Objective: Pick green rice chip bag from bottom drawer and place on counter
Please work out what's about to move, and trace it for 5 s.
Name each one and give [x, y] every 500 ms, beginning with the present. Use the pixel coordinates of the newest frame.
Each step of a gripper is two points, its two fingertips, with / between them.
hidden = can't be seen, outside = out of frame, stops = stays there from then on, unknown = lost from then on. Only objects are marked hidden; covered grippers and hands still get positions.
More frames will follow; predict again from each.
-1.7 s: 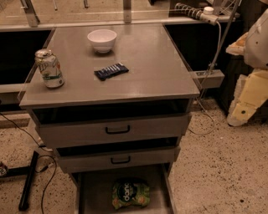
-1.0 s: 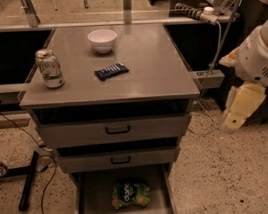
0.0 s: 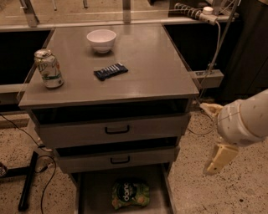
robot gripper: [200, 105]/[207, 173] [198, 111]/[203, 175] [191, 122]/[196, 183] [182, 136]/[187, 194] [174, 151]/[179, 205] [169, 160]/[173, 211] [167, 161]/[170, 210] [163, 166]/[166, 210] [160, 169]/[162, 210] [157, 170]/[160, 210] [151, 171]/[154, 211]

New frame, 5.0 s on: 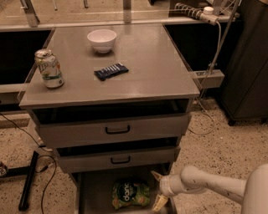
green rice chip bag: [131, 193] [131, 193] [131, 193] [131, 193] [130, 194] [130, 196] [131, 197] [134, 197] [142, 195] [150, 194] [160, 186]
robot gripper: [151, 171]/[154, 211] [147, 174]/[150, 211] [142, 176]/[145, 211] [138, 179]/[141, 210] [137, 182]/[139, 206] [137, 185]/[138, 204] [138, 186]/[139, 203] [141, 187]/[142, 203] [150, 186]/[151, 202] [159, 184]/[160, 201] [169, 176]/[171, 194]

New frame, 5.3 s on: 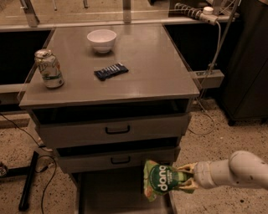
green rice chip bag: [167, 180] [174, 170] [174, 168] [174, 156] [173, 140] [175, 110] [175, 99] [171, 84] [169, 65] [166, 52] [160, 52]
robot gripper: [177, 169]/[179, 187] [184, 159]/[186, 178] [185, 157]/[186, 176] [185, 144]/[188, 165] [186, 127]/[189, 149] [188, 95]/[191, 118] [188, 84]/[191, 108] [184, 70]/[186, 93] [185, 54]/[182, 74] [184, 44]/[178, 61] [178, 45]/[170, 60]

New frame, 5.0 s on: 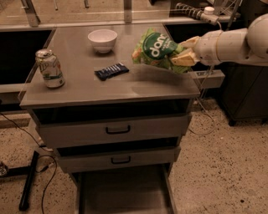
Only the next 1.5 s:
green rice chip bag: [160, 52] [151, 57] [149, 58] [149, 57]
robot gripper: [178, 45]/[170, 60] [167, 48]/[160, 63] [164, 49]/[157, 64] [164, 49]/[157, 63]

